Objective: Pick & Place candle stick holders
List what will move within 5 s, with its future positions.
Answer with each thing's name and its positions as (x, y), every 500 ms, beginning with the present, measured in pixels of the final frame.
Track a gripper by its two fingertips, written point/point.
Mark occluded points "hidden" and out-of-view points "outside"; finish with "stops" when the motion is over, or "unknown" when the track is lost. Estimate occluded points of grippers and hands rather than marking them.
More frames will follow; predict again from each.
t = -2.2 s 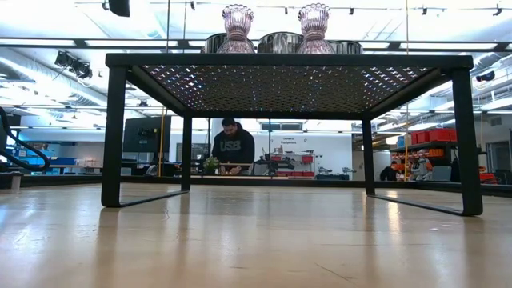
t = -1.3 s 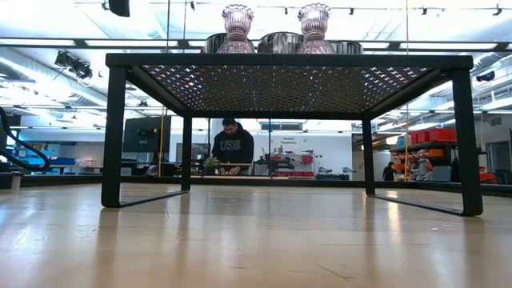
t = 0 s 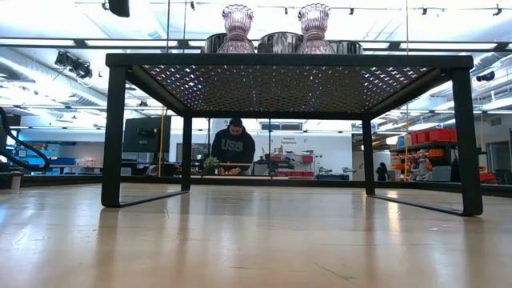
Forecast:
robot's right gripper: outside outside outside outside outside outside outside outside outside (339, 6)/(345, 15) (339, 38)/(345, 47)

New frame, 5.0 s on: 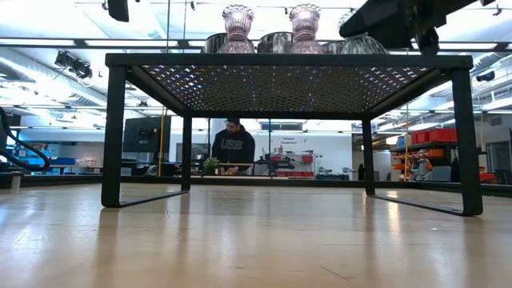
pink ribbed glass candle holder: (305, 34) (300, 34) (294, 35) stops
robot's left gripper: outside outside outside outside outside outside (142, 14)/outside (150, 71)/(153, 53) (154, 78)/(156, 58) (148, 107)/(149, 90) (153, 65)/(145, 51)
robot's right gripper: (339, 38)/(345, 47) (334, 34)/(341, 48) (331, 25)/(340, 47) (328, 8)/(337, 27) outside outside (425, 7)/(422, 22) (401, 54)/(400, 67) (394, 48)/(391, 63) (412, 114)/(414, 126) (390, 71)/(386, 78)

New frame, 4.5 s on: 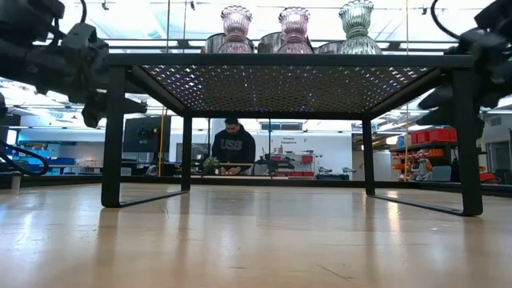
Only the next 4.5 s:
robot's left gripper: (148, 107)/(149, 90) (153, 65)/(145, 51) stops
robot's right gripper: (412, 114)/(414, 126) (390, 71)/(386, 78) (400, 89)/(392, 98) stops

